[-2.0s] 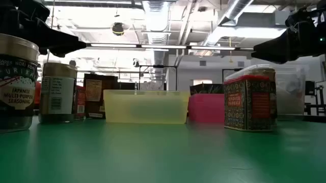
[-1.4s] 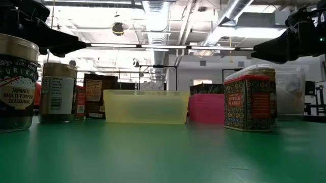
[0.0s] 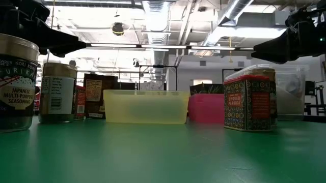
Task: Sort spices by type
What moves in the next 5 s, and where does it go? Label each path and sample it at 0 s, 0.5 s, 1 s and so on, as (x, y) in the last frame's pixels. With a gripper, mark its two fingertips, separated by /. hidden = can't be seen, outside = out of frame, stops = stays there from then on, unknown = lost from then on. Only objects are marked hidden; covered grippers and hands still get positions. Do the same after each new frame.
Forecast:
robot's left gripper: (84, 50)/(77, 46) (85, 45)/(79, 36) (85, 44)/(79, 30) (85, 40)/(79, 26) (92, 29)/(88, 16) (109, 16)/(106, 7) (113, 8)/outside (125, 30)/(126, 22) (123, 27)/(124, 19) (118, 38)/(117, 31) (118, 45)/(117, 41)
robot's right gripper: (253, 50)/(251, 57) (253, 50)/(251, 57) (253, 49)/(251, 57) (253, 47)/(251, 55) (252, 34)/(251, 52) (255, 32)/(251, 51) (252, 23)/(249, 40) (235, 29)/(236, 40) (211, 34)/(214, 43) (203, 34)/(207, 41) (213, 30)/(217, 37)

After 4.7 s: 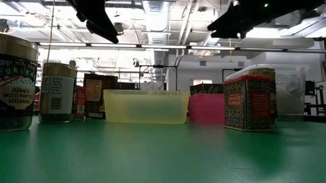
furikake seasoning jar with gold lid: (58, 93) (58, 93) (58, 93) (58, 93) (58, 93) (58, 93) (62, 92) (90, 80) (126, 69) (137, 90) (139, 96)
robot's left gripper: (119, 42)/(118, 37) (114, 48)/(112, 43) (109, 42)/(105, 38) (104, 31)/(93, 22) (97, 63)/(77, 59) (79, 78)/(57, 74) (74, 84)/(55, 82) (95, 56)/(80, 50) (135, 68)/(126, 64) (143, 81)/(133, 78) (131, 49)/(119, 43)
robot's right gripper: (207, 29)/(211, 37) (213, 30)/(217, 37) (213, 29)/(217, 37) (217, 27)/(223, 36) (219, 28)/(224, 37) (219, 28)/(224, 37) (219, 28)/(224, 37) (218, 30)/(224, 39) (218, 34)/(225, 43) (224, 31)/(229, 40) (224, 31)/(230, 40)

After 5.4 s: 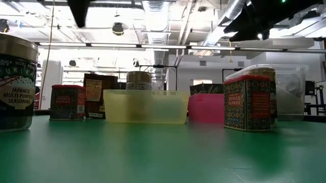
furikake seasoning jar with gold lid: (139, 96) (139, 96) (139, 96) (139, 96) (139, 96) (139, 96) (135, 96) (127, 96) stops
furikake seasoning jar with gold lid: (13, 83) (13, 83) (16, 84) (24, 81) (80, 53) (151, 41) (161, 67) (155, 86) (157, 91) (159, 95) (159, 97)
robot's left gripper: (82, 28)/(46, 5) (64, 43)/(14, 21) (38, 77)/outside (40, 91)/outside (96, 57)/(71, 43) (156, 45)/(151, 38) (171, 69)/(167, 67) (158, 90)/(152, 89) (162, 86)/(156, 85) (216, 53)/(215, 51) (247, 65)/(259, 60)
robot's right gripper: (223, 32)/(229, 41) (221, 29)/(228, 38) (221, 28)/(227, 37) (221, 27)/(227, 36) (219, 31)/(226, 40) (222, 29)/(228, 39) (223, 28)/(229, 38) (223, 28)/(229, 37) (224, 28)/(229, 38) (242, 30)/(248, 41) (247, 39)/(254, 47)

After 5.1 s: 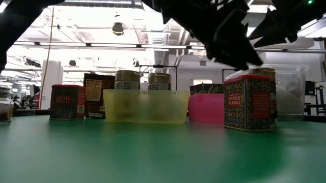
furikake seasoning jar with gold lid: (127, 96) (127, 96) (127, 96) (127, 96) (127, 96) (127, 96) (127, 96) (119, 96) stops
furikake seasoning jar with gold lid: (159, 97) (159, 97) (159, 97) (159, 97) (159, 97) (158, 97) (157, 97) (143, 97) (138, 97) stops
furikake seasoning jar with gold lid: (261, 98) (261, 98) (261, 98) (264, 96) (241, 87) (212, 76) (188, 67) (171, 72) (162, 84) (156, 97) (156, 97)
robot's left gripper: (249, 68)/(261, 63) (261, 71)/(279, 66) (256, 83)/(274, 82) (262, 82)/(274, 80) (247, 61)/(254, 58) (197, 39)/(199, 32) (196, 61)/(197, 57) (179, 57)/(179, 54) (175, 74)/(174, 74) (173, 75)/(172, 75) (140, 47)/(138, 44)
robot's right gripper: (247, 38)/(254, 46) (246, 35)/(253, 44) (246, 35)/(253, 44) (246, 34)/(252, 43) (246, 34)/(252, 43) (245, 33)/(252, 42) (245, 32)/(251, 42) stops

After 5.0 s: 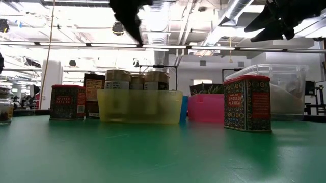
brown spice packet: (100, 97) (100, 97) (102, 95) (111, 93) (131, 95) (150, 96) (158, 97) stops
robot's left gripper: (144, 45)/(142, 42) (110, 74)/(106, 75) (100, 82)/(98, 84) (115, 66)/(115, 66) (146, 49)/(146, 49) (159, 79)/(159, 79) (159, 83)/(158, 84) (139, 42)/(134, 39) (92, 62)/(83, 61) (82, 80)/(70, 80) (75, 93)/(58, 94)
robot's right gripper: (243, 31)/(250, 41) (240, 30)/(247, 39) (240, 30)/(247, 40) (240, 30)/(247, 40) (240, 29)/(247, 39) (240, 29)/(247, 39) (240, 29)/(247, 39) (240, 29)/(247, 39) (240, 24)/(246, 35) (239, 26)/(245, 36) (237, 26)/(244, 36)

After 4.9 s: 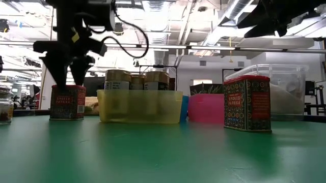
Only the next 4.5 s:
smoked paprika tin: (68, 102) (68, 102) (94, 66) hidden hidden hidden hidden hidden hidden hidden
robot's left gripper: (78, 89)/(62, 90) (74, 97)/(63, 98) (98, 61)/(91, 61) (139, 69)/(138, 70) (148, 95)/(147, 96) (144, 97)/(148, 98) (141, 98)/(149, 97) (141, 98)/(151, 97) (139, 98)/(148, 97) (138, 98)/(149, 98)
robot's right gripper: (237, 26)/(244, 36) (237, 27)/(244, 37) (233, 33)/(241, 43) (228, 32)/(237, 43) (224, 35)/(234, 46) (224, 33)/(233, 44) (224, 29)/(232, 41) (222, 24)/(230, 36) (222, 19)/(228, 31) (222, 18)/(228, 31)

